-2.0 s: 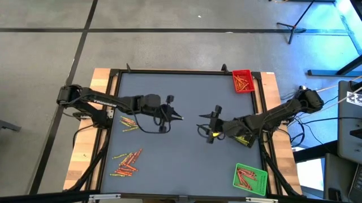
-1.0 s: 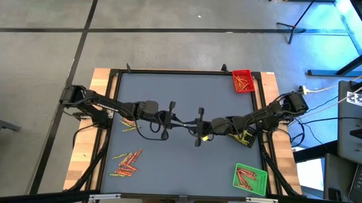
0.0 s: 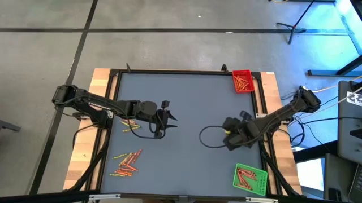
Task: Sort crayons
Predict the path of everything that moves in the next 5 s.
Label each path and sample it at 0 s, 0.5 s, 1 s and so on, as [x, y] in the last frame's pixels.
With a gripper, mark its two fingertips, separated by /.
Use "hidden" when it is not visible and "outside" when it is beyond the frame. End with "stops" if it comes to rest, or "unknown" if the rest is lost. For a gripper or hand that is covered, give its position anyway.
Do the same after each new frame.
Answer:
yellow crayon: [127, 119] [127, 119] [127, 119] [127, 119] [127, 119] [127, 119] [127, 119] [128, 119] [128, 118] [144, 120] [164, 122]
red crayon: [129, 122] [129, 122] [129, 122] [129, 122] [129, 122] [129, 122] [128, 124] [128, 127] [127, 130] stops
yellow crayon: [132, 125] [132, 125] [132, 125] [132, 125] [132, 125] hidden hidden hidden [131, 134] stops
yellow crayon: [126, 123] [126, 123] [126, 123] [126, 123] [126, 123] [126, 124] [125, 125] [123, 131] [121, 137] [120, 141] [119, 145]
yellow crayon: [131, 129] [131, 129] [131, 129] [131, 129] [131, 129] [131, 129] [131, 131] [131, 136] [131, 141] [131, 145] [132, 148]
robot's left gripper: [179, 121]/[177, 126] [179, 121]/[177, 126] [178, 121]/[177, 126] [157, 122]/[157, 127] [138, 113]/[137, 118] [132, 114]/[132, 118] [131, 117]/[130, 121] [131, 118]/[130, 121] [131, 119]/[131, 119] [142, 115]/[142, 115] [165, 115]/[165, 115]
robot's right gripper: [229, 127]/[230, 126] [239, 134]/[240, 133] [232, 133]/[236, 128] [207, 123]/[210, 117] [201, 117]/[204, 111] [201, 118]/[204, 112] [201, 118]/[204, 112] [201, 118]/[204, 112] [201, 118]/[204, 112] [200, 120]/[204, 111] [196, 120]/[201, 110]

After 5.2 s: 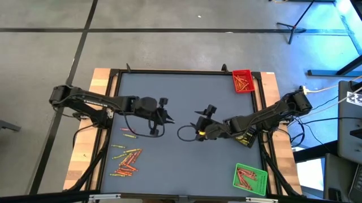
yellow crayon: [171, 122] [183, 126] [184, 125] [200, 123] hidden hidden hidden hidden hidden hidden hidden
robot's left gripper: [174, 121]/[174, 121] [185, 125]/[185, 126] [186, 125]/[186, 125] [180, 119]/[179, 124] [178, 120]/[178, 125] [178, 120]/[178, 124] [174, 120]/[173, 125] [139, 119]/[139, 124] [131, 126]/[131, 130] [132, 129]/[132, 132] [133, 130]/[133, 131]
robot's right gripper: [191, 122]/[195, 112] [181, 127]/[184, 118] [182, 125]/[182, 124] [198, 124]/[199, 123] [235, 129]/[235, 129] [241, 135]/[242, 134] [235, 132]/[238, 128] [205, 123]/[207, 117] [202, 125]/[204, 119] stops

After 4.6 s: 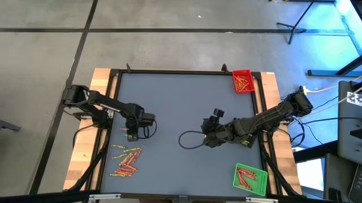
red crayon: [127, 130] [131, 128] hidden hidden [181, 130] [184, 130] [186, 128] [197, 137] hidden hidden [243, 175]
robot's left gripper: [131, 129]/[131, 133] [133, 130]/[133, 130] [145, 124]/[145, 124] [170, 126]/[170, 127] [181, 129]/[181, 129] [188, 129]/[188, 129] [188, 128]/[188, 129] [187, 128]/[186, 133] stops
robot's right gripper: [202, 126]/[204, 120] [202, 126]/[204, 120] [202, 130]/[205, 122] [196, 128]/[198, 119] [189, 131]/[191, 123] [184, 134]/[186, 125] [184, 127]/[184, 127] [194, 137]/[194, 136] [221, 157]/[222, 155] [244, 173]/[245, 172] [245, 172]/[248, 168]

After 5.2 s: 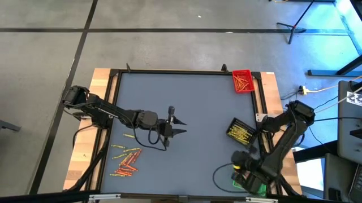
yellow crayon: [130, 136] [130, 136] [130, 136] [130, 136] [129, 137] [129, 138] hidden [176, 131] [182, 125] [180, 125] [208, 122]
robot's left gripper: [188, 125]/[187, 130] [175, 127]/[174, 131] [141, 130]/[141, 134] [134, 134]/[135, 138] [135, 136]/[135, 139] [137, 137]/[137, 137] [162, 128]/[162, 128] [179, 131]/[179, 131] [183, 124]/[183, 125] [183, 125]/[182, 127] [179, 126]/[178, 131]
robot's right gripper: [233, 163]/[236, 158] [213, 125]/[215, 121] [207, 113]/[209, 109] [200, 116]/[202, 112] [200, 116]/[202, 112] [200, 117]/[202, 113] [195, 122]/[197, 116] [182, 129]/[183, 120] [177, 127]/[177, 119] [178, 124]/[178, 123] [206, 122]/[206, 121]

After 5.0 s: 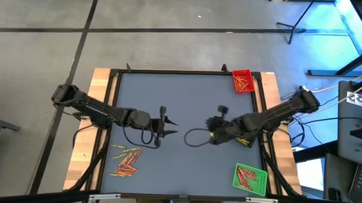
yellow crayon: [208, 122] hidden hidden hidden hidden hidden hidden hidden [242, 135] stops
yellow crayon: [118, 146] [118, 146] [118, 146] [118, 146] [118, 146] [118, 146] hidden hidden hidden [167, 136] [177, 133]
robot's left gripper: [179, 126]/[178, 131] [179, 126]/[178, 131] [179, 126]/[178, 131] [171, 130]/[170, 135] [139, 141]/[139, 145] [123, 145]/[124, 149] [119, 146]/[120, 149] [120, 147]/[120, 147] [140, 138]/[140, 138] [170, 135]/[170, 135] [181, 133]/[181, 133]
robot's right gripper: [206, 122]/[206, 121] [235, 127]/[235, 127] [240, 134]/[242, 132] [215, 128]/[218, 121] [204, 123]/[207, 116] [202, 124]/[205, 118] [199, 120]/[201, 114] [199, 123]/[200, 117] [198, 129]/[199, 122] [184, 133]/[184, 126] [176, 133]/[177, 124]

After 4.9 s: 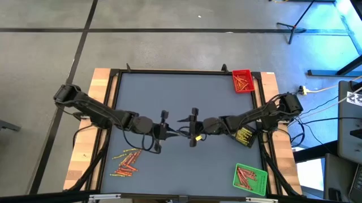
yellow crayon: [177, 134] [178, 132] [179, 131] [180, 130] [185, 126] hidden hidden hidden hidden hidden [240, 133]
robot's left gripper: [179, 133]/[179, 133] [181, 130]/[181, 131] [181, 129]/[181, 130] [182, 129]/[182, 129] [179, 130]/[178, 135] [178, 128]/[177, 134] [178, 128]/[177, 134] [178, 128]/[177, 134] [175, 125]/[174, 131] [144, 137]/[144, 142] [135, 145]/[136, 150]
robot's right gripper: [177, 131]/[178, 123] [182, 131]/[183, 123] [177, 133]/[178, 125] [177, 130]/[177, 129] [183, 126]/[184, 126] [221, 131]/[221, 130] [242, 134]/[242, 133] [242, 136]/[244, 134] [222, 127]/[225, 120] [206, 110]/[209, 104] [196, 107]/[199, 101]

